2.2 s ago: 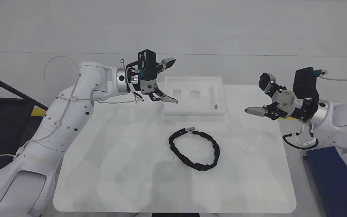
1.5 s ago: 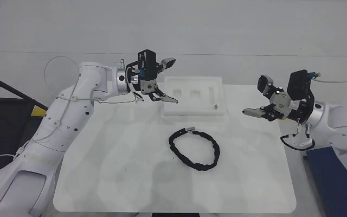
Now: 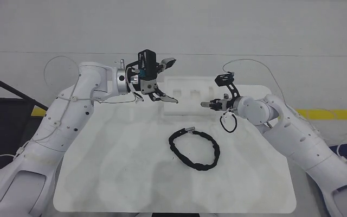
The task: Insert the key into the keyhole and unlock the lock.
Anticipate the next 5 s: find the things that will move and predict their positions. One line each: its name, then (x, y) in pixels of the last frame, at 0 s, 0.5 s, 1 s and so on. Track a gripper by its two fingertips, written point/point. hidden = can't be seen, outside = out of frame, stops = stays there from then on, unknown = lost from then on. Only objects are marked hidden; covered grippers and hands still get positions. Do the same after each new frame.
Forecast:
silver key: hidden hidden hidden (216, 107) (215, 107) (214, 106) (217, 109) (235, 115) (246, 107) stops
left gripper: (176, 60)/(178, 102) (176, 60)/(178, 102) (176, 60)/(178, 102) (176, 60)/(178, 102) (176, 60)/(178, 102) (176, 60)/(178, 102) (176, 60)/(178, 102) (176, 60)/(178, 102) (176, 60)/(178, 102) (176, 60)/(178, 102) (179, 68)/(182, 108)
right gripper: (201, 104)/(210, 104) (203, 107)/(212, 107) (207, 107)/(213, 108) (211, 108)/(214, 108) (213, 106)/(215, 107) (215, 104)/(216, 106) (217, 107)/(219, 109) (237, 113)/(238, 114) (248, 105)/(250, 106) stops

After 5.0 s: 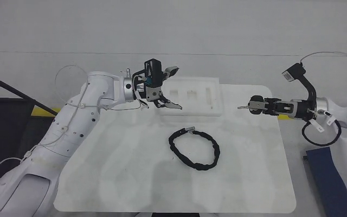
silver key: (246, 107) (246, 107) (246, 107) (246, 107) (246, 107) (246, 107) (246, 107) (247, 109) (250, 109) (262, 98) (262, 99)
black chain lock: (195, 149) (195, 149) (195, 149) (195, 149) (195, 149) (195, 149) (195, 148) (200, 142) (207, 132) (211, 126) (226, 124)
left gripper: (179, 68)/(182, 108) (190, 109)/(190, 142) (191, 116)/(190, 145) (191, 119)/(190, 145) (191, 121)/(190, 144) (192, 126)/(191, 139) (195, 126)/(194, 132) (203, 119)/(202, 126) (214, 113)/(214, 121) (218, 104)/(218, 113) (233, 102)/(234, 111)
right gripper: (248, 105)/(250, 106) (248, 105)/(250, 106) (248, 105)/(250, 106) (248, 105)/(250, 106) (248, 105)/(250, 106) (248, 105)/(250, 106) (248, 105)/(250, 106) (248, 106)/(250, 108) (252, 106)/(254, 108) (264, 94)/(265, 96) (264, 95)/(265, 97)

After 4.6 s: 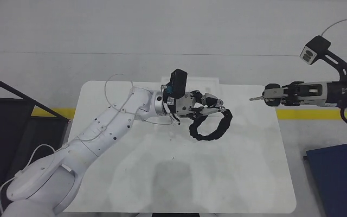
silver key: (260, 98) (262, 99) (262, 99) (265, 101) (267, 102) (270, 103) (269, 102) (269, 102) (268, 103) (264, 104) (263, 104)
black chain lock: (211, 123) (229, 124) (230, 117) (233, 118) (235, 119) (238, 120) (241, 120) stops
left gripper: (219, 101)/(219, 110) (237, 102)/(238, 111) (239, 100)/(239, 109) (242, 102)/(243, 110) (246, 103)/(247, 110) (250, 104)/(251, 111) (253, 104)/(254, 111) (254, 104)/(255, 111) (253, 106)/(254, 112) stops
right gripper: (262, 94)/(264, 96) (264, 95)/(266, 97) (264, 95)/(266, 97) (267, 96)/(268, 98) (269, 97)/(271, 99) (272, 98)/(273, 99) (271, 97)/(273, 98) (271, 96)/(273, 98) (269, 98)/(271, 100) (265, 100)/(267, 101) (264, 100)/(266, 101)

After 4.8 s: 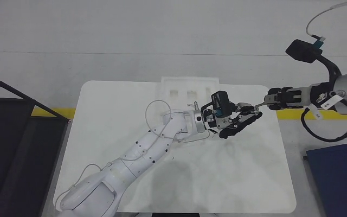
silver key: (264, 104) (263, 104) (262, 105) (261, 106) (260, 107) (257, 108) (253, 103) (244, 96) (239, 95) (241, 97) (244, 99)
black chain lock: (241, 122) (240, 122) (240, 123) (239, 123) (239, 124) (238, 124) (233, 123) (223, 121) (219, 122) (221, 123) (222, 124)
left gripper: (254, 107)/(254, 114) (253, 107)/(254, 114) (253, 108)/(253, 115) (252, 108)/(253, 115) (252, 108)/(253, 116) (251, 108)/(252, 115) (245, 105)/(246, 112) (235, 101)/(235, 108) (230, 100)/(231, 108) (231, 102)/(232, 110) (234, 104)/(235, 111)
right gripper: (264, 99)/(266, 101) (263, 100)/(265, 101) (262, 100)/(265, 102) (262, 101)/(264, 103) (260, 102)/(262, 104) (254, 103)/(259, 104) (243, 102)/(262, 95) (246, 110)/(268, 87) (247, 113)/(269, 84) (248, 119)/(264, 79) (247, 129)/(258, 85)

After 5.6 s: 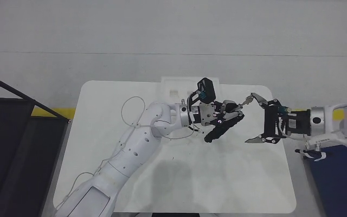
silver key: (247, 101) (247, 106) (248, 109) (248, 109) (248, 108) (249, 110) (250, 111) (249, 111) (247, 109) (232, 112) (210, 123)
black chain lock: (224, 124) (224, 127) (223, 129) (223, 129) (224, 128) (224, 128) (224, 129) (223, 129) (222, 129) (215, 129) (207, 131)
left gripper: (237, 106)/(239, 113) (237, 110)/(239, 117) (238, 112)/(239, 120) (238, 112)/(239, 120) (238, 112)/(239, 120) (239, 113)/(239, 121) (239, 114)/(240, 122) (238, 113)/(238, 121) (236, 112)/(237, 120) (222, 114)/(222, 121) (201, 124)/(201, 129)
right gripper: (245, 142)/(251, 93) (246, 128)/(253, 89) (245, 120)/(247, 97) (244, 114)/(245, 99) (243, 112)/(244, 98) (244, 112)/(248, 96) (247, 119)/(256, 87) (246, 116)/(253, 92) (246, 108)/(248, 101) (246, 103)/(255, 90) (252, 101)/(269, 80)

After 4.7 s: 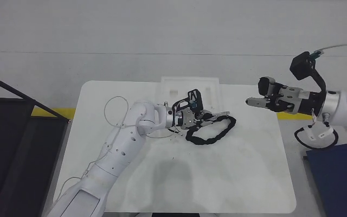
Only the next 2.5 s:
silver key: (223, 114) (201, 129) (201, 123) stops
black chain lock: (211, 130) (204, 132) stops
left gripper: (213, 116)/(213, 122) (193, 129)/(192, 134) (198, 113)/(200, 132) (187, 67)/(195, 106) (179, 53)/(187, 96) (176, 54)/(184, 97)
right gripper: (246, 101)/(260, 82) (255, 100)/(275, 78) (247, 109)/(267, 87) (248, 103)/(266, 73) (245, 99)/(262, 63) (246, 94)/(264, 59)

